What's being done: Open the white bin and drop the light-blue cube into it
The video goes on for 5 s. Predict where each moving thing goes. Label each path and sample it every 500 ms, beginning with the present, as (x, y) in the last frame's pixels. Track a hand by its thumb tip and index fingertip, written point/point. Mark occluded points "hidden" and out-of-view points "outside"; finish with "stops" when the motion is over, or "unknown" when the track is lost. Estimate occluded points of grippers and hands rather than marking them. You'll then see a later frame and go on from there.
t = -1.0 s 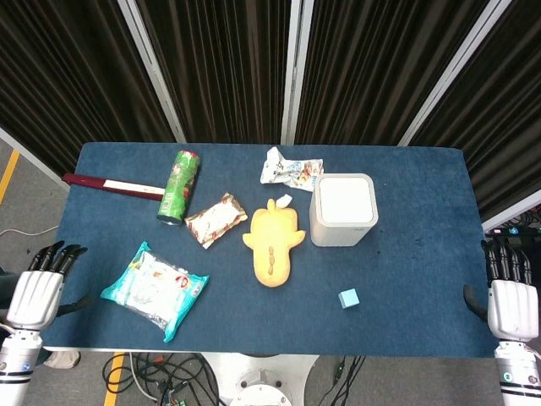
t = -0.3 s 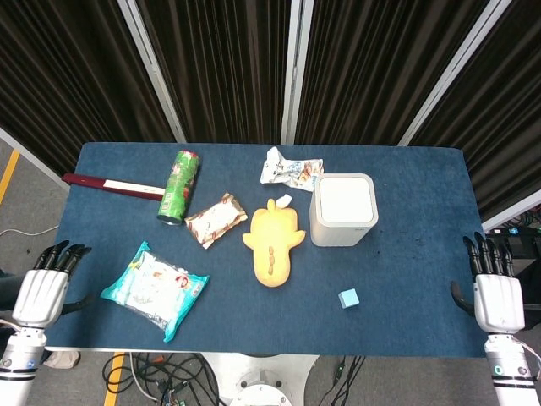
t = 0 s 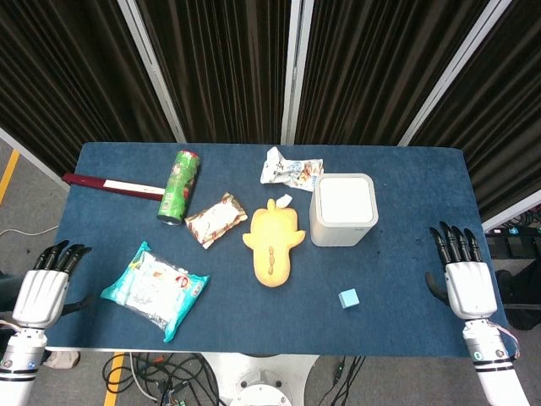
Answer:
light-blue cube: (348, 299) (348, 299) (348, 299) (348, 299) (348, 299) (348, 299) (348, 299) (348, 299) (350, 291) (366, 240) (360, 208)
right robot hand: (428, 273)/(431, 228) (377, 258)/(368, 217) (354, 252)/(343, 211) (356, 255)/(344, 213) (361, 257)/(353, 216) (371, 296)/(358, 257) (362, 309)/(346, 271) (355, 308)/(339, 271) (356, 302)/(342, 269) (372, 253)/(363, 223) (372, 219)/(365, 183)

